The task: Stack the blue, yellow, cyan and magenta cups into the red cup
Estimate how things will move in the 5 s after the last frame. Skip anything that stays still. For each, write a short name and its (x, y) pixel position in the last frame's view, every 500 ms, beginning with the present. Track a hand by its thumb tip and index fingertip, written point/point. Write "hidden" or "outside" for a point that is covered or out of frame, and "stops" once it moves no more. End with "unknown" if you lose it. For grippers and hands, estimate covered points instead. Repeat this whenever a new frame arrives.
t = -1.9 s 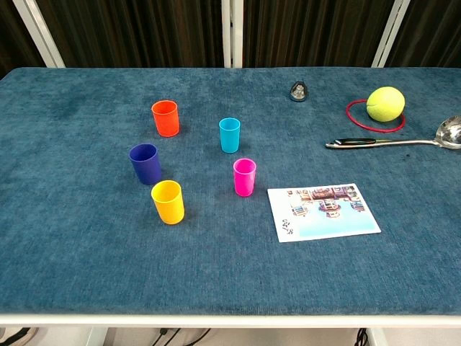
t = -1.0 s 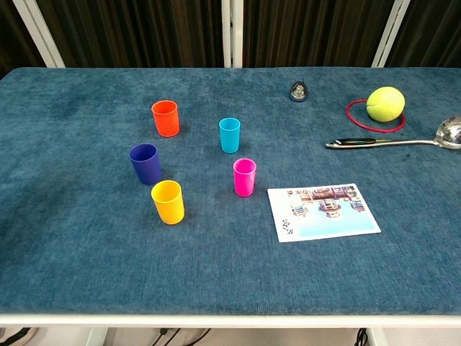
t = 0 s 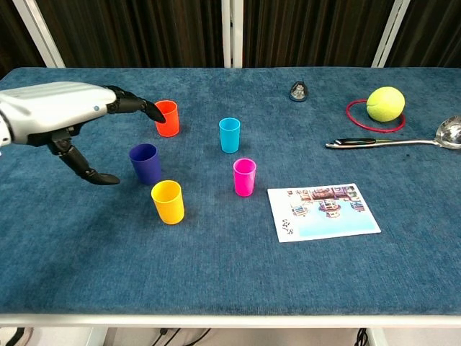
dark blue cup: (145, 164) (145, 164) (146, 164) (146, 165) (152, 142) (164, 85) (161, 90) (158, 94) (161, 101) (165, 118) (165, 118)
five-fingered robot hand: (118, 181)/(164, 121) (136, 174)/(169, 136) (143, 174)/(164, 146) (149, 174)/(162, 153) (156, 152)/(169, 130) (171, 93)/(179, 73) (167, 97)/(174, 78) (164, 101)/(171, 83) (165, 104)/(178, 80) (165, 98)/(183, 66) (91, 167)/(128, 116)

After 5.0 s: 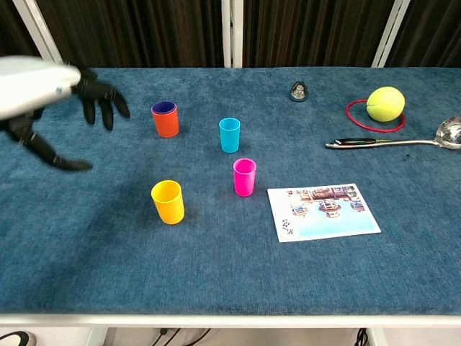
yellow cup: (168, 202) (168, 202) (168, 202) (168, 202) (168, 199) (167, 167) (160, 86) (162, 92) (164, 109) (165, 118) (165, 118)
five-fingered robot hand: (91, 167)/(128, 116) (133, 218)/(179, 156) (165, 221)/(206, 169) (164, 221)/(192, 186) (169, 215)/(190, 189) (170, 183)/(184, 159) (167, 97)/(174, 76) (169, 101)/(174, 83) (165, 105)/(176, 81) (188, 116)/(209, 83) (224, 139)/(252, 100)

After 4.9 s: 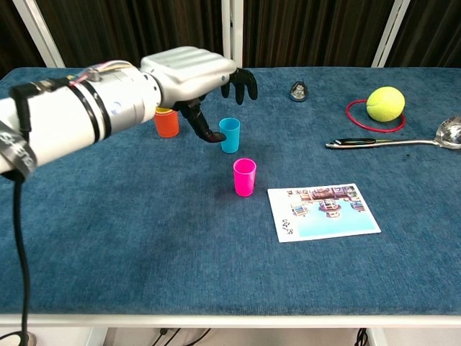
cyan cup: (230, 135) (230, 135) (229, 135) (231, 133) (204, 110) (165, 84) (160, 102) (165, 116) (165, 116) hidden (165, 116)
five-fingered robot hand: (225, 138)/(254, 98) (220, 143)/(245, 109) (221, 146)/(240, 120) (227, 141)/(241, 122) (204, 117)/(215, 98) (166, 91)/(175, 72) (159, 102)/(173, 75) (173, 119)/(201, 76) (195, 158)/(234, 112) (215, 188)/(254, 146) (236, 190)/(271, 156)

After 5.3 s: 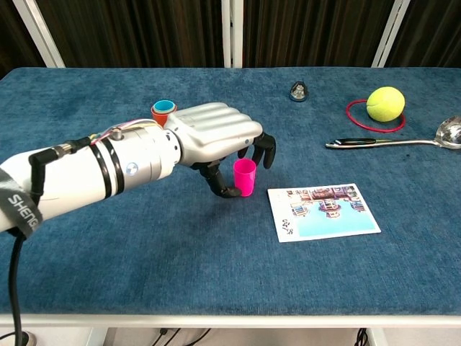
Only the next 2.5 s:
magenta cup: (244, 177) (244, 172) (232, 135) (174, 78) (161, 90) (158, 97)
five-fingered robot hand: (240, 192)/(267, 167) (243, 183)/(259, 166) (233, 146)/(245, 126) (178, 86)/(186, 64) (165, 97)/(170, 83) (162, 104)/(169, 86)

